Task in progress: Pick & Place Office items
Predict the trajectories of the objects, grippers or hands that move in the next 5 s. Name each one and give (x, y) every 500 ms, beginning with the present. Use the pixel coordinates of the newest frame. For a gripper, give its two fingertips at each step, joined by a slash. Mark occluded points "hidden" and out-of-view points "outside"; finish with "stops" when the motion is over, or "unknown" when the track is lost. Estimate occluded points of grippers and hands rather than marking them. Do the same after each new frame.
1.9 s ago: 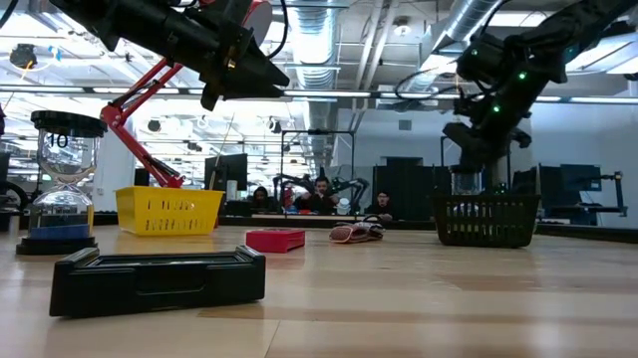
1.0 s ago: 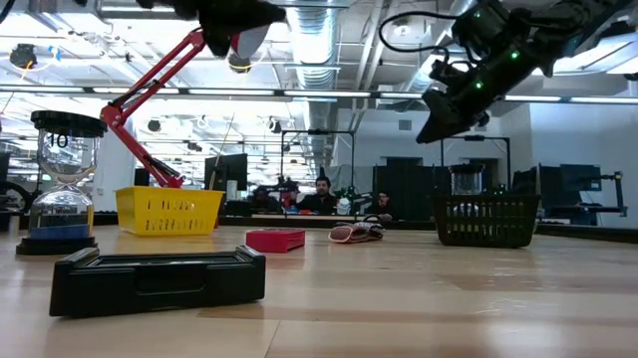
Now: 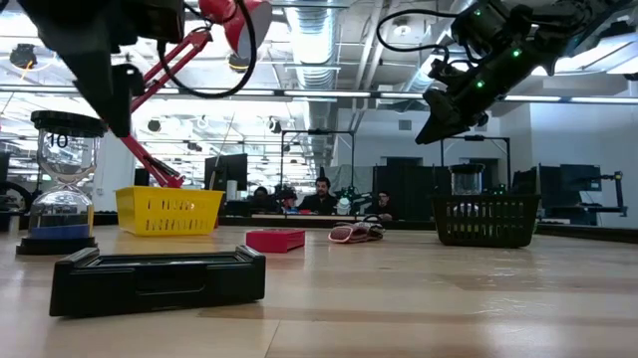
hourglass with blue sand: (63, 183) (63, 183) (65, 181) (87, 167) (169, 139) (259, 148) (349, 157) (375, 184) (381, 197) stops
robot's left gripper: (123, 137)/(101, 103) (98, 166)/(60, 133) (93, 177)/(60, 152) (105, 169)/(82, 149) (219, 93)/(205, 60) (319, 11)/outside (380, 122)/(387, 111) (396, 167)/(405, 160) (394, 184)/(403, 179) (381, 103)/(388, 84) (285, 39)/(279, 15)
robot's right gripper: (416, 142)/(422, 142) (418, 145)/(424, 145) (418, 145)/(424, 145) (418, 145)/(424, 145) (417, 144)/(423, 144) (414, 140)/(419, 140) (413, 140)/(419, 140) (412, 138)/(418, 139) (412, 138)/(418, 139) (407, 126)/(411, 127) (407, 74)/(405, 82)

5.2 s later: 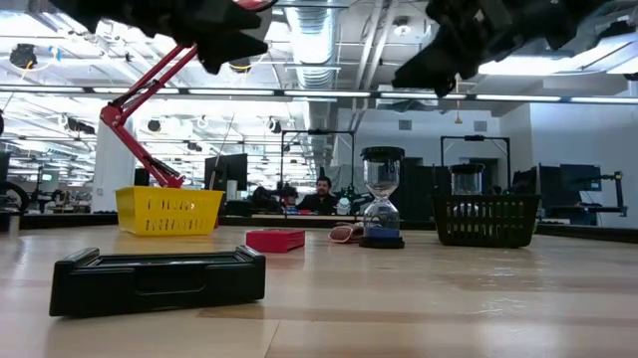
robot's right gripper: (394, 76)/(392, 84) (363, 93)/(359, 104) (369, 132)/(358, 142) (369, 148)/(358, 156) (366, 162)/(358, 169) (367, 163)/(360, 172) stops

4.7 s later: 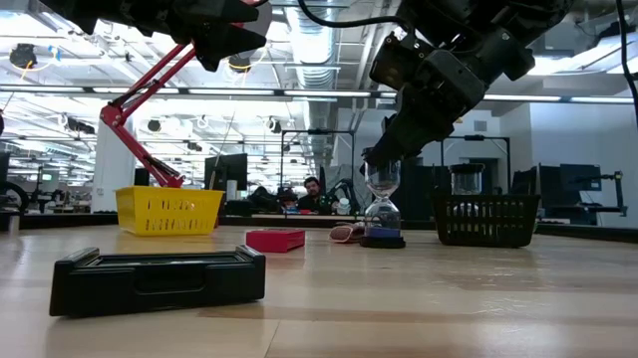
hourglass with blue sand: (383, 198) (383, 198) (383, 198) (383, 198) (383, 198) (383, 198) (385, 198) (385, 198) (384, 198) (384, 198) (386, 162)
robot's left gripper: (266, 40)/(258, 17) (267, 39)/(259, 16) (269, 26)/outside (263, 26)/(244, 0) (267, 32)/(254, 7) (267, 31)/(254, 7) (267, 30)/(254, 6) stops
robot's right gripper: (368, 163)/(362, 173) (368, 164)/(362, 173) (368, 164)/(362, 173) (368, 164)/(362, 173) (369, 165)/(363, 174) (370, 166)/(365, 175) (371, 167)/(367, 176) (372, 168)/(367, 176) (374, 168)/(368, 178) (373, 168)/(368, 177) (378, 127)/(372, 139)

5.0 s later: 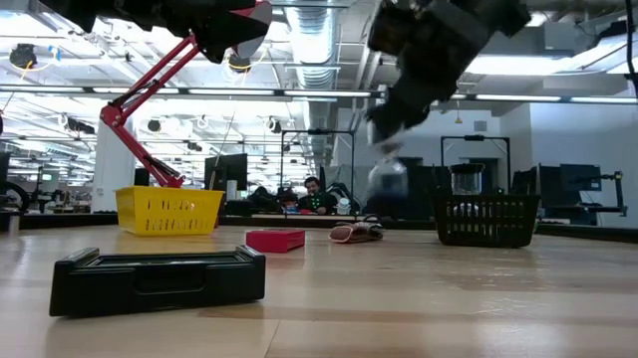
hourglass with blue sand: (386, 162) (451, 101) (484, 156) (460, 180) (457, 192) (454, 201) (461, 201) stops
robot's left gripper: (268, 27)/(255, 2) (269, 22)/outside (270, 21)/outside (270, 19)/outside (270, 18)/outside (271, 15)/outside (271, 15)/outside (271, 14)/outside (272, 10)/outside (275, 16)/outside (322, 101)/(329, 82)
robot's right gripper: (378, 127)/(372, 139) (440, 74)/(433, 89) (468, 134)/(466, 140) (445, 152)/(446, 159) (444, 164)/(446, 171) (434, 178)/(436, 183) (445, 163)/(446, 168) (432, 100)/(428, 118) (492, 54)/(448, 89) (497, 29)/(461, 53) (439, 57)/(428, 68)

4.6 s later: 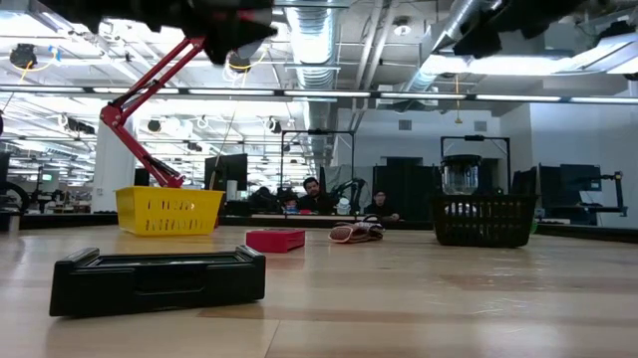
pink sunglasses: (355, 233) (355, 233) (355, 233) (355, 234) (353, 233) (352, 233) (351, 233) (343, 229) (308, 210) (236, 193) (163, 177)
robot's left gripper: (280, 34)/(276, 10) (338, 111)/(347, 94) (340, 217)/(355, 213) (340, 230)/(353, 230) (345, 233)/(345, 233) (343, 226)/(349, 225) (341, 232)/(352, 229) (336, 240)/(336, 240) (306, 192)/(306, 192) (233, 127)/(233, 127) (164, 162)/(164, 162)
robot's right gripper: (488, 31)/(455, 52) (436, 63)/(426, 75) (430, 74)/(422, 84) (425, 62)/(418, 77) (425, 63)/(418, 77) (426, 64)/(419, 78) (426, 64)/(419, 77) (426, 64)/(419, 77) (429, 71)/(421, 84) stops

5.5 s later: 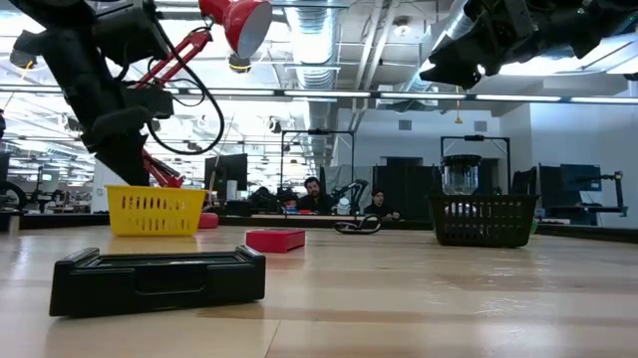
black rectangular case: (158, 281) (158, 281) (158, 281) (158, 281) (158, 281) (158, 281) (158, 281) (158, 281) (158, 281) (180, 281) (269, 277)
robot's left gripper: (147, 193)/(148, 193) (154, 186)/(159, 186) (193, 153)/(199, 150) (228, 116)/(232, 110) (231, 112)/(235, 106) (232, 110)/(237, 103) (232, 111)/(236, 104) (229, 102)/(231, 94) (228, 98)/(229, 89) stops
robot's right gripper: (428, 62)/(419, 77) (427, 61)/(419, 76) (427, 60)/(419, 75) (426, 58)/(418, 74) (417, 54)/(409, 71) (421, 3)/(386, 36) outside/(271, 28) (142, 193)/(161, 211) (160, 303)/(177, 281) (192, 326)/(193, 298) (334, 245)/(307, 238)

